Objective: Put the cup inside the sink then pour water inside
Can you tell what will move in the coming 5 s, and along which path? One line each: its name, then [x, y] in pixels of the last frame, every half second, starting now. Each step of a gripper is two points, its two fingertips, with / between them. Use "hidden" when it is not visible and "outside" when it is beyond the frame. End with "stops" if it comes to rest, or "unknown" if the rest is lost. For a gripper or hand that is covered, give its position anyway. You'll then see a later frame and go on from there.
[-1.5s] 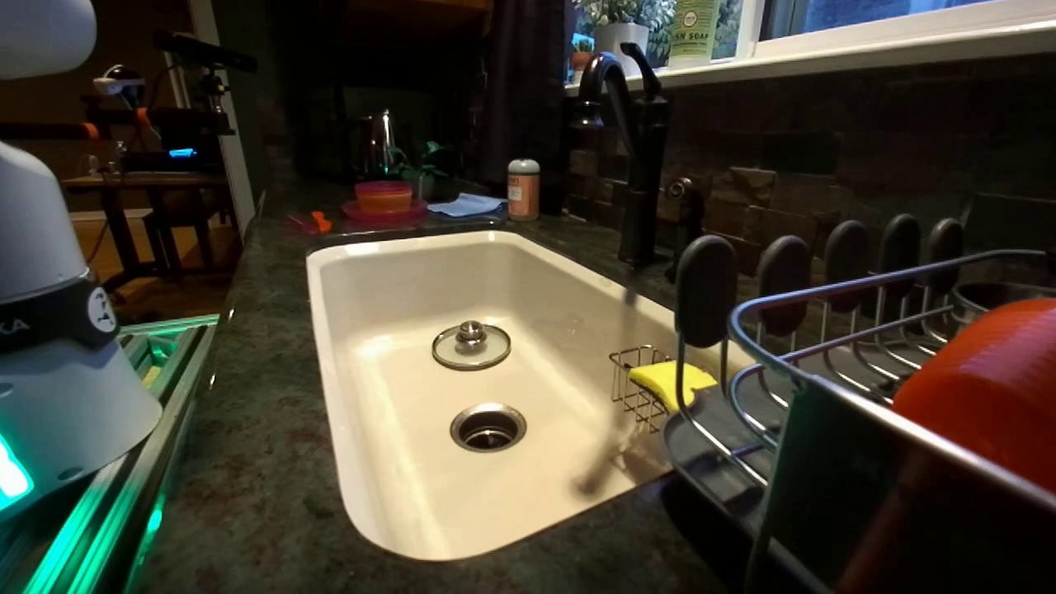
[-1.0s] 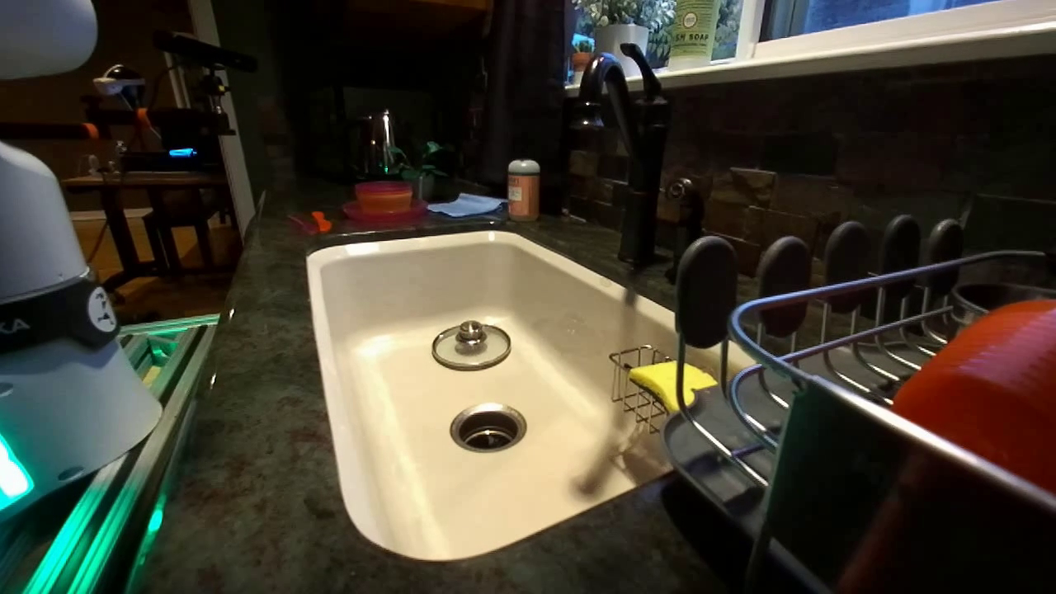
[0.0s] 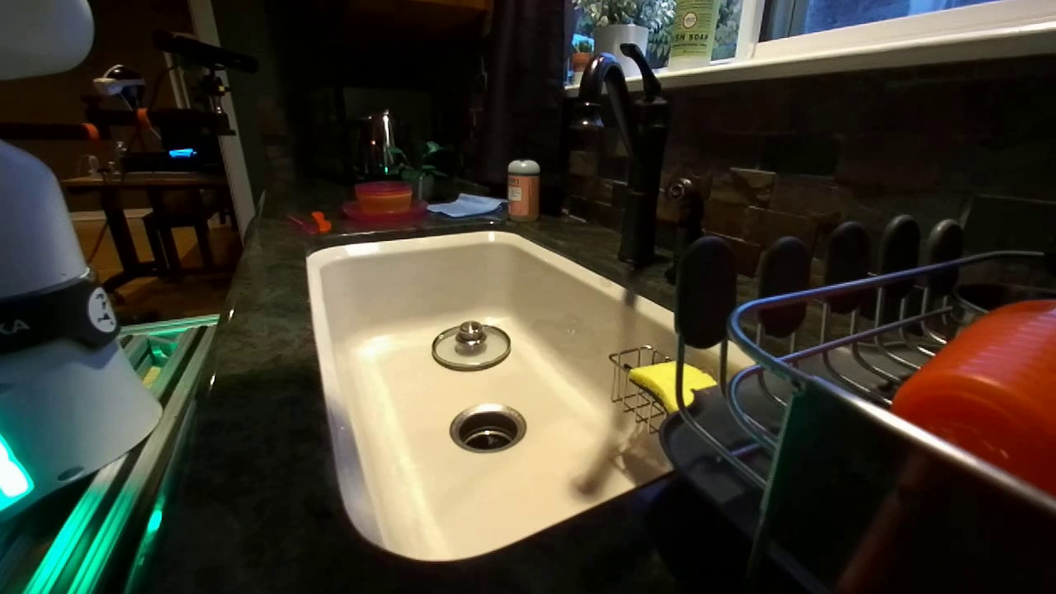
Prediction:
orange plastic cup: [993, 401] [993, 397] [993, 394] [992, 385] [1003, 348] [1040, 297] [985, 185] [845, 161] [693, 150] [648, 186] [651, 217]
gripper: outside outside outside outside outside outside outside [924, 66]/[915, 69] [749, 100]/[744, 101] [703, 139]/[699, 139] [695, 180]/[690, 181]

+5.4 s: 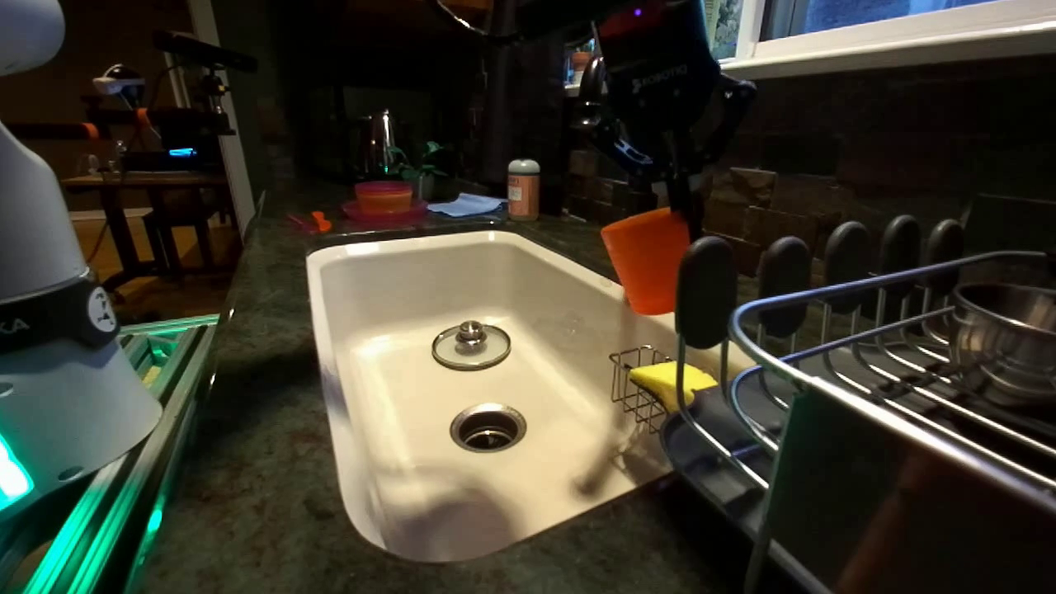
orange plastic cup: [650, 261] [602, 270] [581, 297] [571, 313] [583, 306] [571, 323] [571, 352] [579, 377] [583, 395] [582, 408] [581, 421]
gripper: [686, 220]/[682, 221] [636, 243]/[633, 243] [604, 292]/[601, 291] [605, 297]/[602, 296] [621, 293]/[618, 291] [597, 321]/[595, 319] [589, 353]/[587, 351] [607, 379]/[606, 377] [608, 383]/[606, 381] [601, 385]/[599, 383] [594, 405]/[592, 403]

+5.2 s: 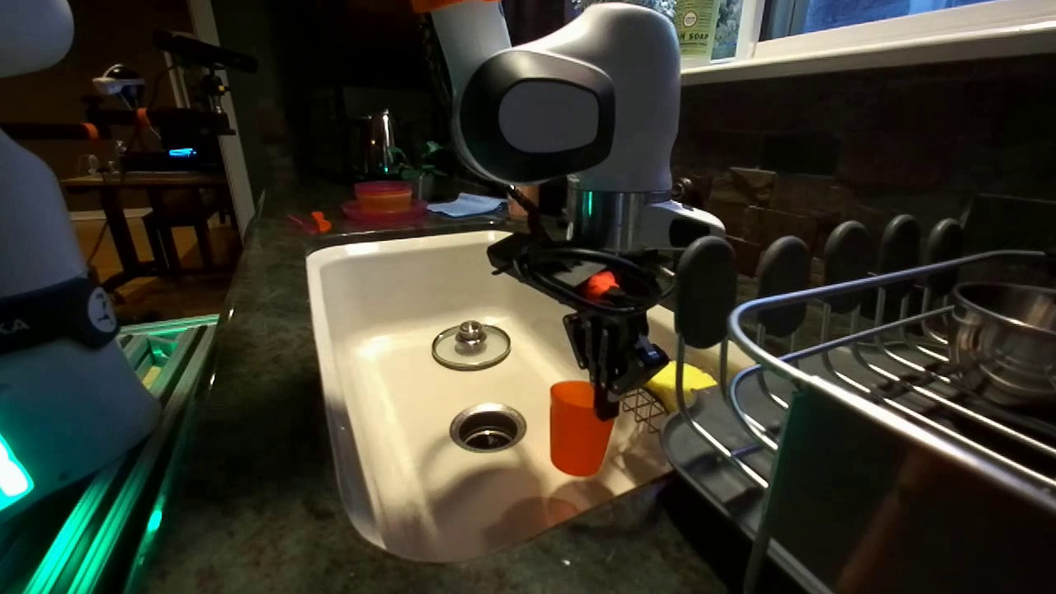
orange plastic cup: [581, 426] [582, 422] [582, 419] [583, 434] [584, 448] [585, 460] [584, 445] [575, 445] [577, 463] stops
gripper: [606, 416]/[604, 415] [633, 415]/[630, 414] [605, 413]/[603, 411] [600, 425]/[598, 423] [589, 439]/[588, 438] [605, 453]/[603, 451] [612, 433]/[610, 431] [597, 443]/[595, 441] [603, 460]/[596, 450] [625, 461]/[589, 423] [586, 428]/[546, 377]

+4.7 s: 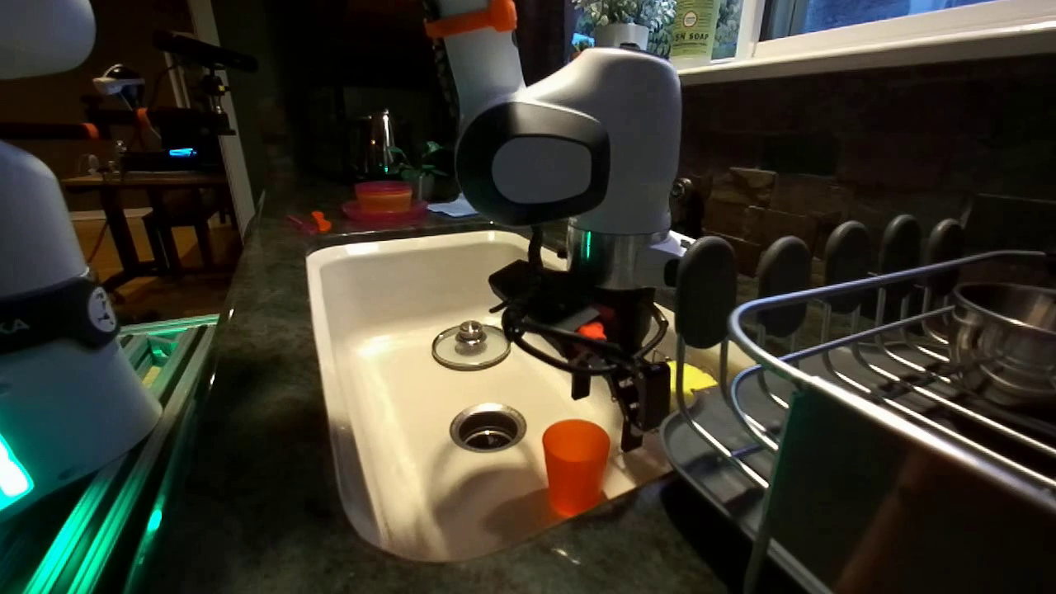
gripper: [629, 447]/[582, 401] [539, 424]/[507, 370] [466, 380]/[447, 327] [393, 299]/[395, 264] [331, 204]/[369, 201] [316, 155]/[363, 172] [340, 147]/[378, 169] [393, 30]/[413, 90] outside outside outside

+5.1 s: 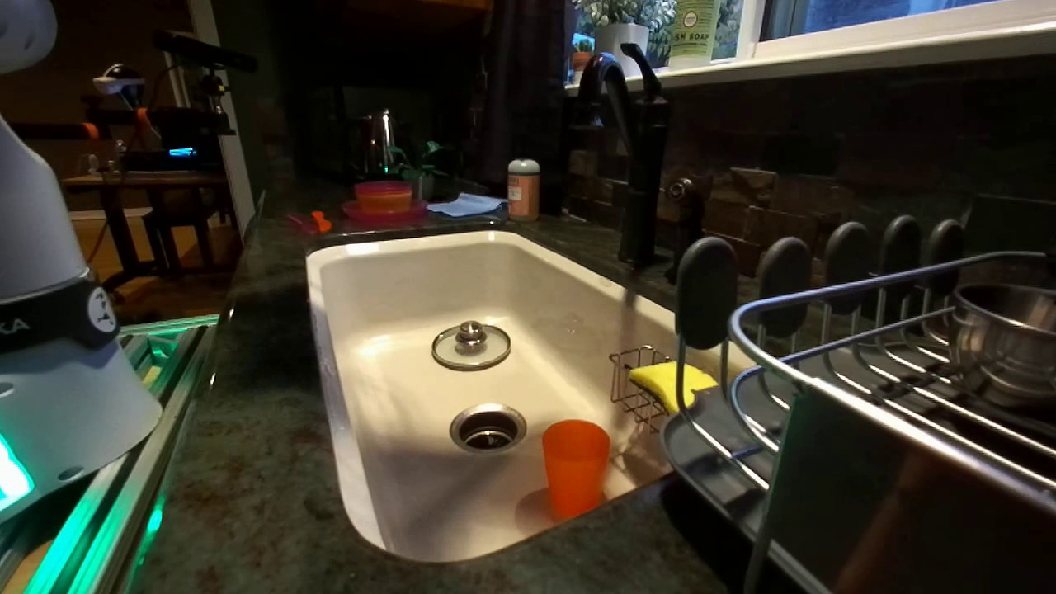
gripper: outside outside [638, 2]/outside [639, 7]/outside [639, 20]/outside [632, 48]/[621, 11] [637, 58]/[631, 39] [642, 62]/[636, 42] [643, 64]/[639, 49] [646, 46]/[644, 37] [649, 41]/[647, 32]

